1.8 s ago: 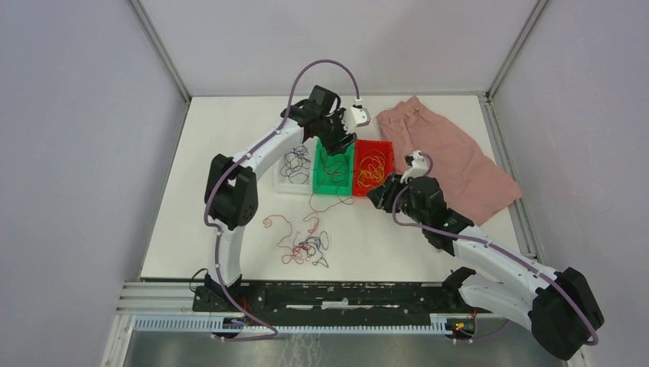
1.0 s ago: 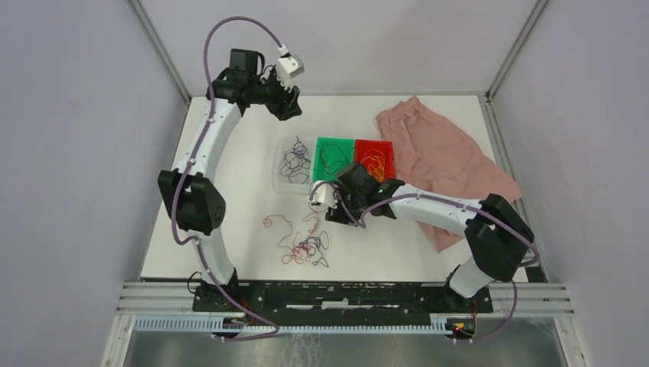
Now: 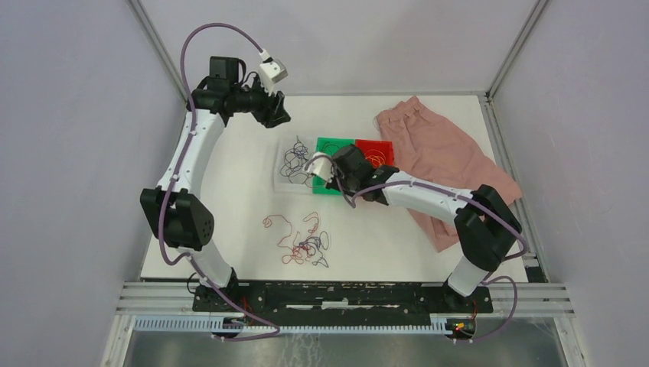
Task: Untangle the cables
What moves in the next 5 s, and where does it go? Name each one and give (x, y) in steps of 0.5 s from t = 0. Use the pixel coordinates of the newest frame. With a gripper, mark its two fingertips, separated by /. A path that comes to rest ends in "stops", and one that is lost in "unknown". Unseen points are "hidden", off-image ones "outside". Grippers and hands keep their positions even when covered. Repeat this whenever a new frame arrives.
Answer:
dark red cable: (332, 163) (331, 162) (334, 163) (334, 165) (331, 179) (331, 176) (332, 172) stops
robot's right gripper: (343, 181)/(343, 181) (343, 164)/(343, 164) (339, 166)/(339, 166) (330, 171)/(343, 161) (325, 155)/(339, 149) (300, 185)/(311, 173) (306, 204)/(314, 194) (314, 192)/(314, 192) (334, 154)/(334, 154) (324, 160)/(324, 160) (318, 150)/(330, 144)

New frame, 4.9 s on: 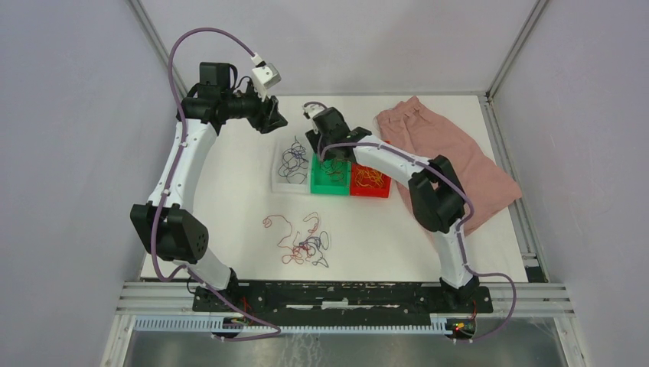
robot's right gripper: (320, 154)/(330, 148) (335, 160)/(350, 154) (349, 200)/(361, 194) (352, 201)/(361, 201) (348, 197)/(354, 199) (353, 190)/(353, 190) (337, 169)/(337, 169) (334, 168)/(334, 168) (330, 165)/(341, 162) (318, 151)/(331, 148) (300, 155)/(310, 151)

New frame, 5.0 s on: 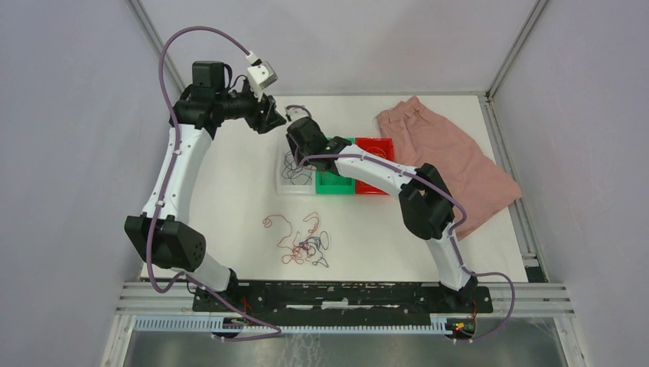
long red cable: (296, 239) (296, 239) (296, 239) (296, 239) (296, 239) (296, 239) (296, 239) (297, 238) (297, 203) (308, 192) (311, 182)
dark purple cable: (313, 248) (313, 248) (313, 248) (313, 248) (313, 248) (313, 248) (313, 248) (313, 248) (302, 216) (298, 204) (298, 205)
robot's left gripper: (277, 108)/(286, 121) (277, 108)/(286, 121) (277, 108)/(286, 121) (277, 108)/(286, 121) (277, 148)/(282, 163) (271, 205)/(272, 219) (269, 215)/(269, 227) (270, 215)/(270, 215) (278, 161)/(278, 161) (291, 157)/(291, 157) (293, 138)/(293, 138)
robot's right gripper: (300, 154)/(310, 150) (308, 151)/(312, 149) (329, 152)/(329, 152) (336, 156)/(336, 156) (335, 166)/(335, 166) (325, 144)/(340, 142) (341, 157)/(357, 155) (340, 170)/(353, 167) (307, 181)/(318, 173) (295, 184)/(305, 171) (290, 192)/(295, 186)

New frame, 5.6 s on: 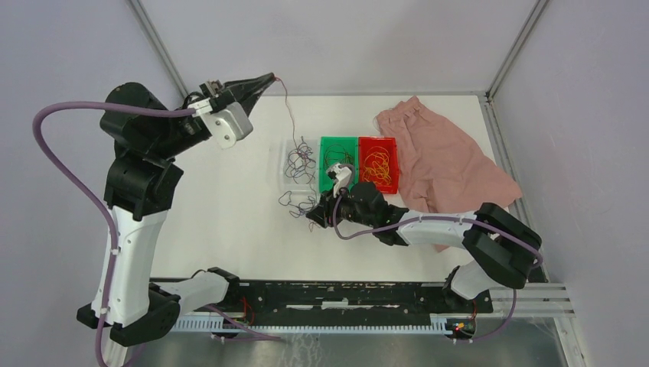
long red cable: (299, 162) (287, 137) (272, 137) (267, 133) (248, 128) (264, 142) (250, 147) (252, 123) (266, 133) (225, 147) (212, 164)
robot's left gripper: (275, 75)/(275, 75) (230, 5)/(230, 5) outside outside outside outside outside outside (197, 5)/(197, 5) (157, 20)/(157, 20) (143, 28)/(143, 28)
robot's right gripper: (306, 214)/(312, 209) (308, 218)/(315, 213) (305, 227)/(317, 217) (309, 220)/(320, 207) (311, 198)/(322, 184) (297, 212)/(306, 196) (299, 216)/(303, 210) (287, 218)/(293, 206) (294, 217)/(302, 204) (320, 212)/(329, 201) (290, 216)/(296, 209)

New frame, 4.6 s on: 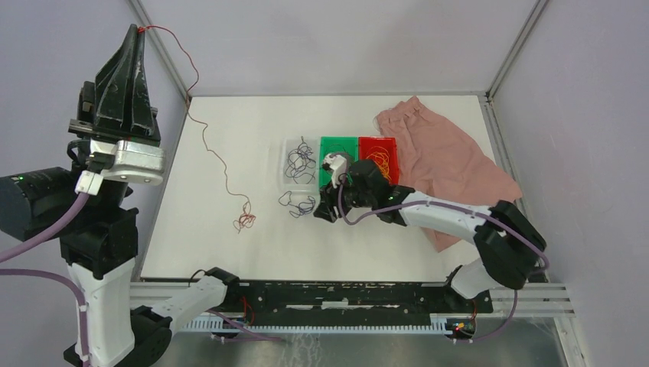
long red cable: (213, 150) (217, 162) (226, 159) (217, 165) (212, 168) (211, 167) (211, 166) (231, 164) (229, 162) (222, 161) (222, 158)
dark purple cable: (298, 205) (298, 204) (298, 203) (299, 202) (299, 198) (298, 186) (297, 175) (298, 171) (299, 167) stops
robot's left gripper: (146, 22)/(146, 22) (145, 30)/(145, 30) (145, 35)/(145, 35) (146, 36)/(146, 36) (135, 35)/(135, 35) (138, 36)/(138, 36) (138, 37)/(138, 37) (161, 39)/(161, 39) (161, 36)/(161, 36) (152, 34)/(152, 34) (146, 29)/(146, 29)
robot's right gripper: (314, 214)/(322, 204) (294, 213)/(300, 207) (299, 209)/(309, 200) (299, 198)/(310, 190) (308, 213)/(309, 212) (290, 159)/(290, 159) (293, 163)/(300, 159) (290, 177)/(302, 162) (277, 225)/(283, 212) (261, 242)/(266, 228) (270, 221)/(281, 207)

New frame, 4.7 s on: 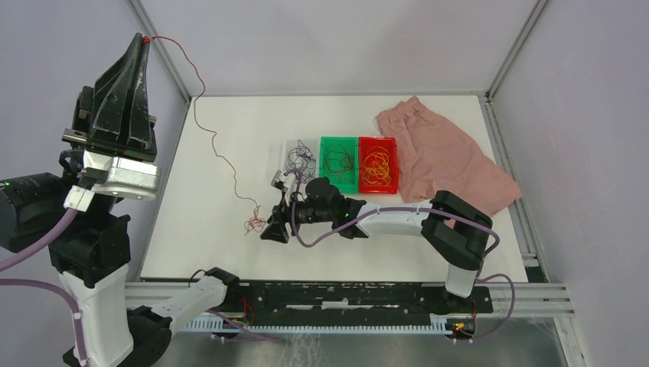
long red cable: (223, 155) (221, 160) (221, 165) (225, 163) (248, 174) (286, 199) (292, 206) (295, 209) (294, 206) (294, 201) (286, 214)
robot's left gripper: (151, 32)/(151, 32) (145, 29)/(145, 29) (144, 28)/(144, 28) (142, 26)/(142, 26) (139, 30)/(139, 30) (262, 193)/(268, 213) (285, 212)/(286, 236) (291, 209)/(292, 227) (289, 215)/(289, 215) (284, 190)/(284, 190) (274, 207)/(274, 207)
robot's right gripper: (262, 235)/(268, 221) (263, 218)/(273, 204) (251, 223)/(257, 212) (256, 228)/(257, 226) (296, 211)/(298, 210) (303, 192)/(304, 191) (310, 197)/(312, 195) (325, 205)/(332, 201) (325, 207)/(336, 200) (304, 220)/(317, 202) (287, 220)/(292, 199)

